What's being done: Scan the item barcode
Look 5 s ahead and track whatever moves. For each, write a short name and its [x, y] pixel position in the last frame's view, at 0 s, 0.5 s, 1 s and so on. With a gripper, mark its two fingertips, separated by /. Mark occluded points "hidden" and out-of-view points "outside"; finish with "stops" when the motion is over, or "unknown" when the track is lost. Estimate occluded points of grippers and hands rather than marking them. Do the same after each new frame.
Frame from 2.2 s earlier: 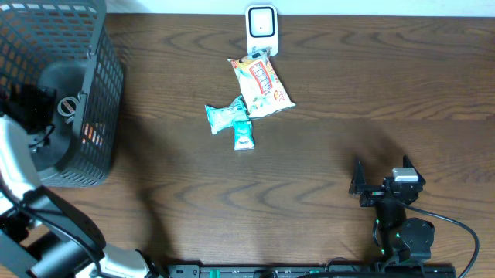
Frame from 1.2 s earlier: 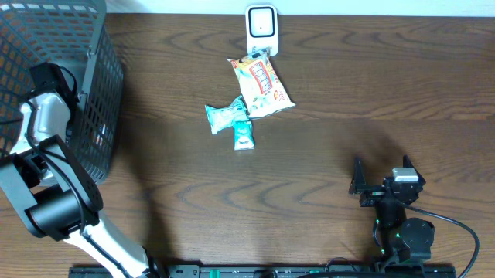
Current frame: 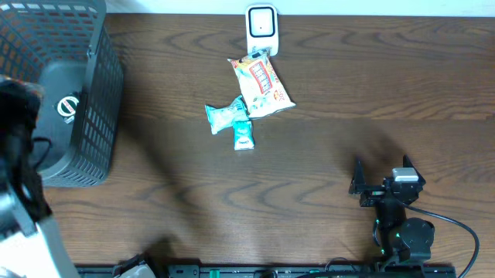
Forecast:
small orange packet: [22, 87] [146, 69] [188, 87] [189, 99] stops
robot's left gripper: [15, 97]/[19, 84] [145, 65]/[161, 61] [183, 79]/[199, 77] [183, 90]/[204, 87] [88, 38]/[120, 26] outside/[21, 55] [30, 100]/[55, 80] [50, 109]/[75, 93] [57, 114]/[80, 100] [59, 115]/[77, 103] outside/[19, 40]

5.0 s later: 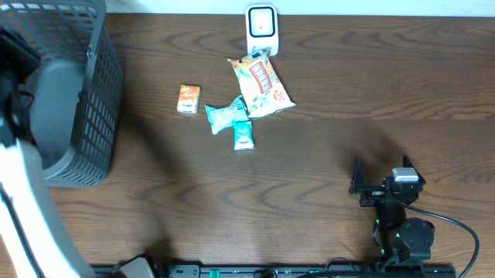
robot's left gripper: outside/[19, 36] [157, 28]/[180, 24] [202, 53]/[224, 54] [199, 69]/[228, 70] [179, 65]/[218, 66] [120, 99]/[167, 91] [102, 113]/[149, 99] [98, 107]/[139, 85] stops
robot's right gripper: [358, 158]/[401, 156] [358, 158]/[401, 156] [358, 158]/[401, 156] [358, 158]/[401, 156] [358, 158]/[401, 156] [358, 158]/[401, 156] [358, 158]/[401, 156] [358, 158]/[401, 156] [354, 156]/[397, 151] [342, 170]/[379, 146] [382, 173]/[426, 150]

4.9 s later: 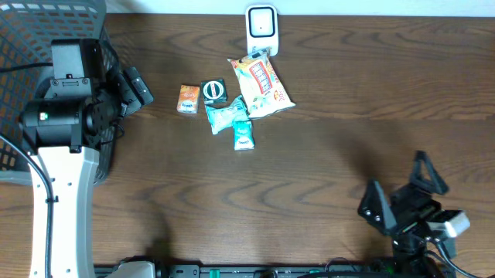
cream and orange bag: [261, 84] [261, 84] [261, 84] [261, 84] [261, 84] [262, 85] [265, 87] [269, 90] [271, 93] [272, 95] [275, 96]
robot's right gripper: [375, 178]/[417, 152] [370, 119]/[426, 93] [303, 56]/[341, 17] [254, 47]/[287, 13] [251, 97]/[276, 71] [252, 92]/[259, 85] [267, 64]/[267, 64] [268, 92]/[268, 92] [293, 122]/[293, 122] [275, 56]/[275, 56] [267, 89]/[267, 89]

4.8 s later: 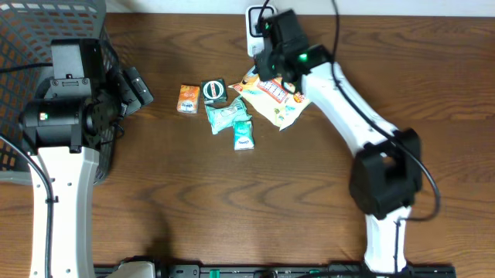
cream and orange bag: [273, 96] [277, 99] [280, 107] [279, 107] [282, 112] [282, 112] [282, 112] [281, 111] [284, 118] stops
robot's right gripper: [265, 64]/[265, 64] [272, 98]/[272, 98] [288, 97]/[288, 97] [302, 142]/[302, 142] [292, 84]/[292, 84] [279, 87]/[280, 86] [270, 66]/[270, 66] [269, 97]/[269, 97] [289, 106]/[289, 106] [293, 135]/[293, 135] [282, 105]/[297, 99]

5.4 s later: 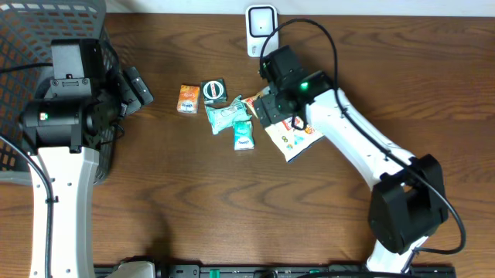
cream and orange bag: [284, 120] [284, 120] [284, 120] [284, 118] [285, 117] [286, 116] [286, 117] [287, 120] [287, 120] [287, 120] [304, 113]
robot's right gripper: [263, 113]/[296, 98] [251, 123]/[280, 106] [267, 130]/[292, 116] [260, 131]/[279, 118] [264, 132]/[281, 118] [281, 121]/[284, 119] [285, 119]/[285, 119] [295, 106]/[295, 106] [268, 121]/[297, 108] [261, 133]/[289, 116] [282, 119]/[306, 106]

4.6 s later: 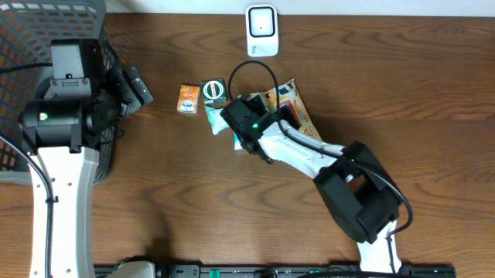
cream and orange bag: [287, 120] [307, 112] [327, 104] [287, 119] [277, 127] [277, 127] [277, 127] [277, 127] [285, 124] [301, 118] [316, 111]
robot's right gripper: [265, 134]/[291, 117] [287, 116]/[310, 104] [321, 111]/[321, 111] [278, 116]/[278, 116] [296, 121]/[298, 121] [283, 114]/[299, 110] [254, 130]/[287, 111] [256, 138]/[287, 119] [254, 145]/[283, 125] [273, 126]/[299, 110] [312, 113]/[313, 112]

